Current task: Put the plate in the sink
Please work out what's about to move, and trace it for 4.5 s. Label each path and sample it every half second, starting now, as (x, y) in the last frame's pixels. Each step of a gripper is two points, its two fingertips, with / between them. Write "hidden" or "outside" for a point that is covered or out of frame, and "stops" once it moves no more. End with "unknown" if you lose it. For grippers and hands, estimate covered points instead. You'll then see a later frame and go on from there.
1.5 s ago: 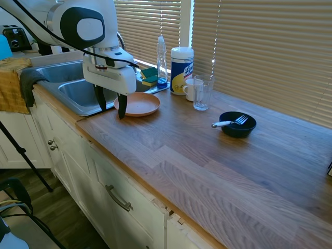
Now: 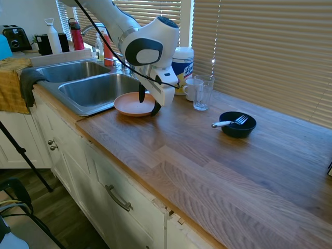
orange plate: (137, 104) (136, 103) (135, 103) (135, 102) (132, 97) (103, 73) (94, 76) (98, 91) hidden hidden
robot gripper: (141, 103)/(153, 116) (142, 105)/(151, 115) (143, 107)/(150, 114) (147, 110)/(150, 113) (145, 102)/(146, 105) (115, 73)/(117, 76) (105, 74)/(107, 76) (107, 88)/(109, 90) (110, 91)/(112, 94) (109, 89)/(113, 91)

